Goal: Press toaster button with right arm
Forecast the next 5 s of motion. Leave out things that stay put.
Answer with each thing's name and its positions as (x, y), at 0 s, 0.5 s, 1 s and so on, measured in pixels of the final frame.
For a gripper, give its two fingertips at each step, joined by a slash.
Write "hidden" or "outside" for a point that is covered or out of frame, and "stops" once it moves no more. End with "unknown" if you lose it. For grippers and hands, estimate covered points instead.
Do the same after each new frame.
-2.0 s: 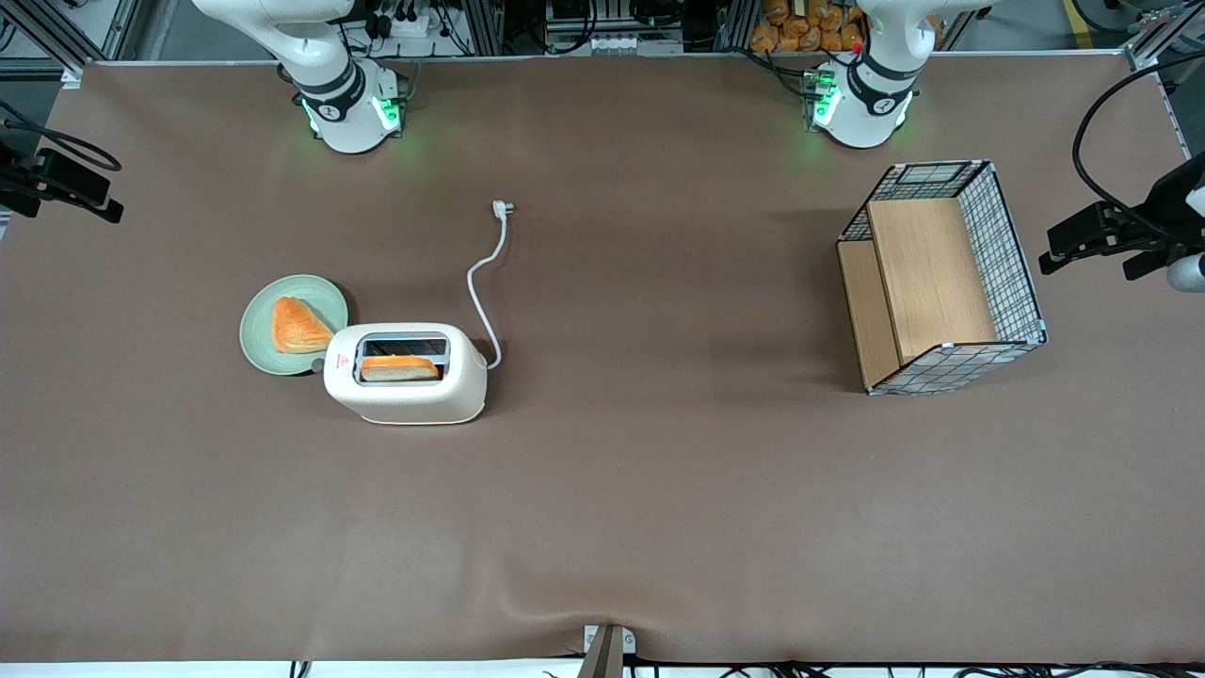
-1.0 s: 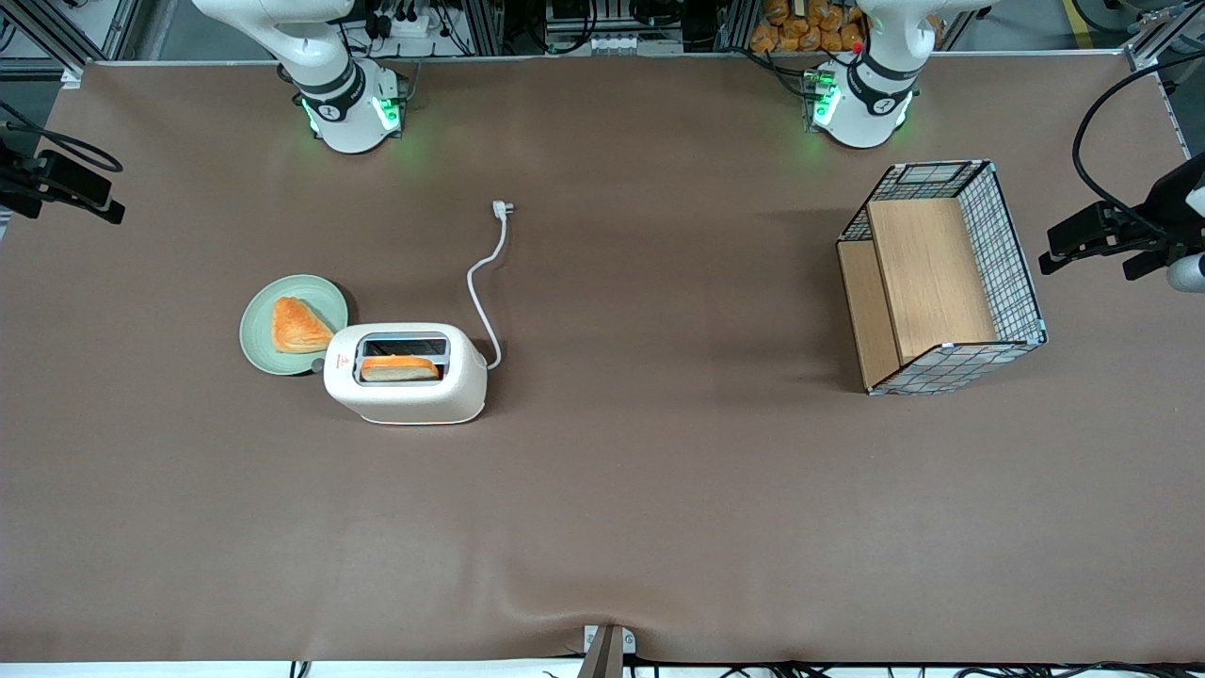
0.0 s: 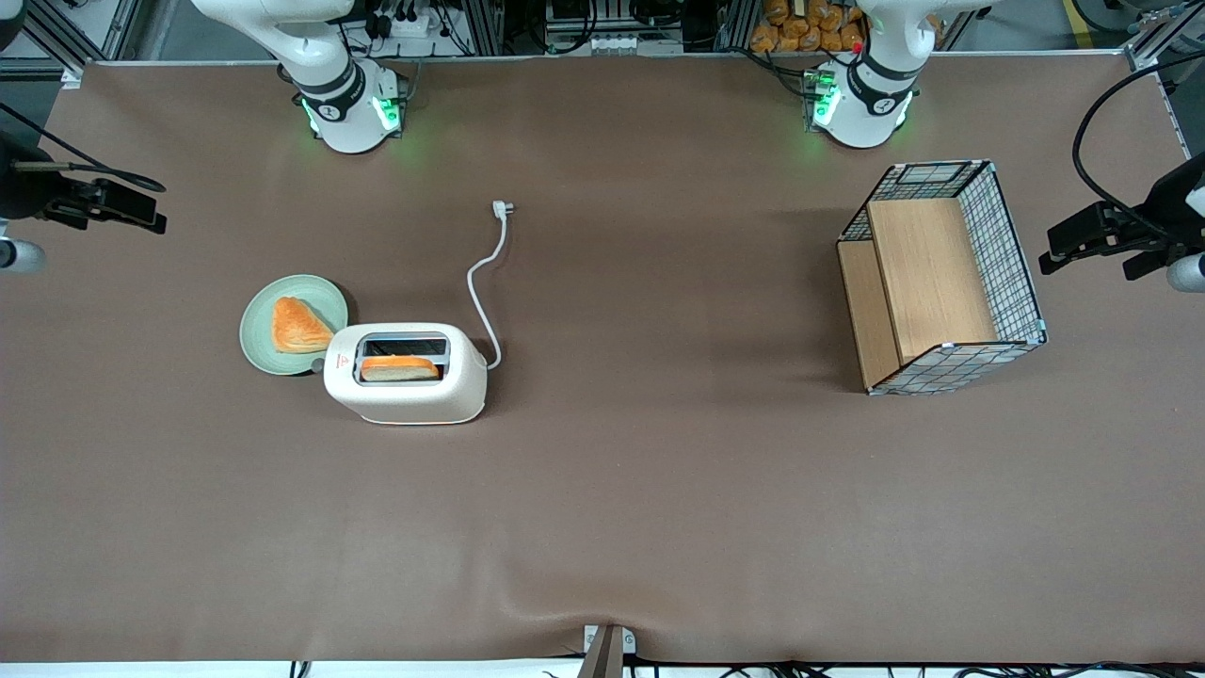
gripper: (92, 222)/(162, 226) (152, 242)/(190, 244) (219, 288)/(220, 289) (266, 317)/(267, 317) (291, 335)/(292, 335) (302, 349)/(302, 349) (313, 360)/(313, 360) (320, 362)/(320, 361) (325, 364)/(325, 363) stops

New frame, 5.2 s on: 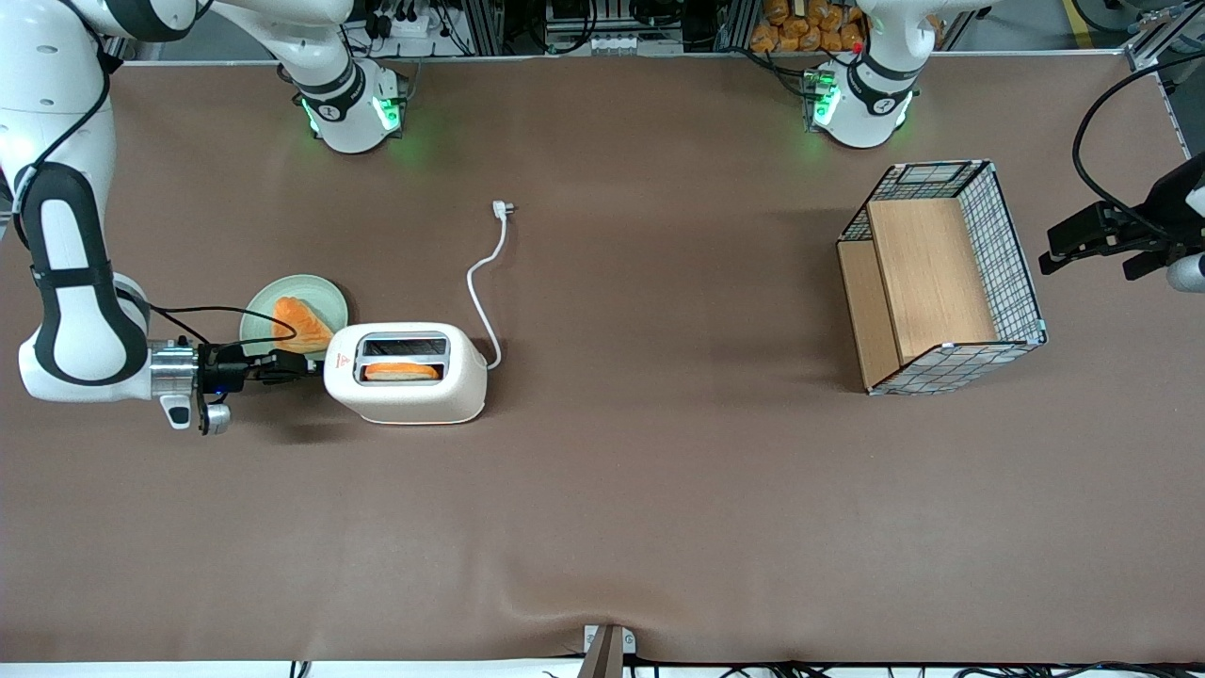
gripper: (331, 367)/(331, 367) (334, 369)/(334, 369) (335, 370)/(335, 370) (335, 371)/(335, 371) (335, 371)/(335, 371) (334, 371)/(334, 371) (323, 384)/(323, 384) (312, 394)/(319, 387) (300, 396)/(314, 382) (259, 393)/(290, 374) (183, 343)/(228, 323)

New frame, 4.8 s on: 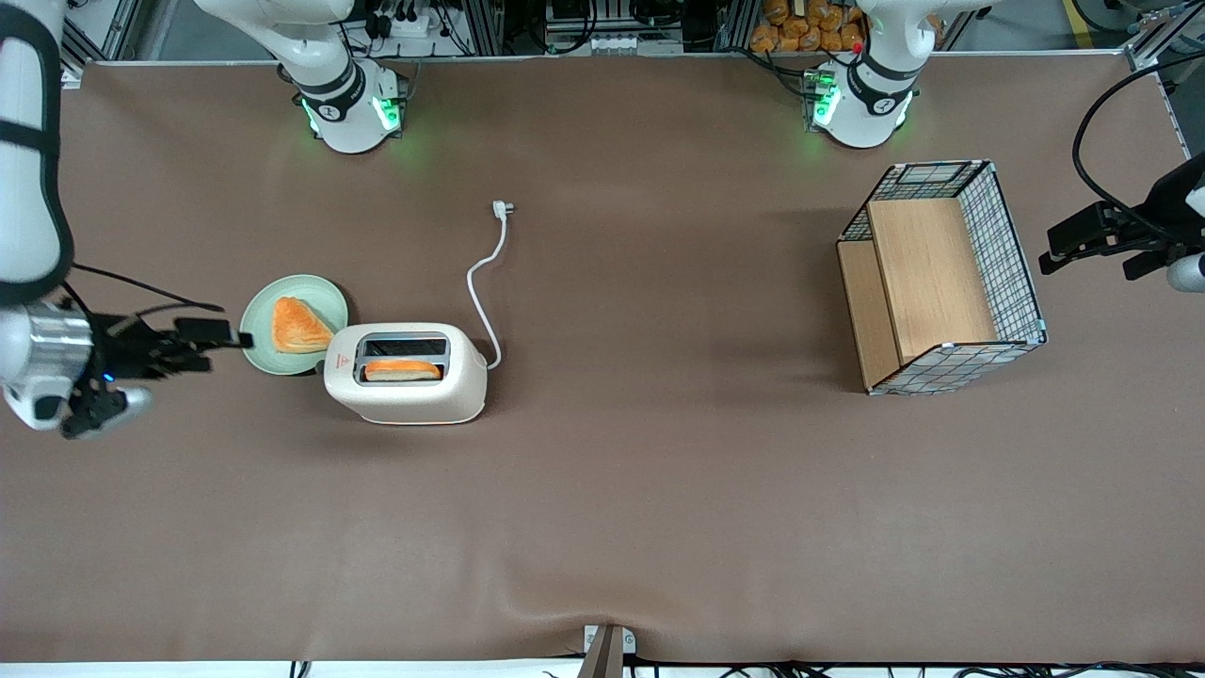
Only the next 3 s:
gripper: (213, 364)/(252, 342) (117, 302)/(176, 283) (71, 243)/(140, 233) (53, 214)/(126, 215) (39, 207)/(115, 209) (32, 205)/(109, 208) (27, 203)/(104, 208)

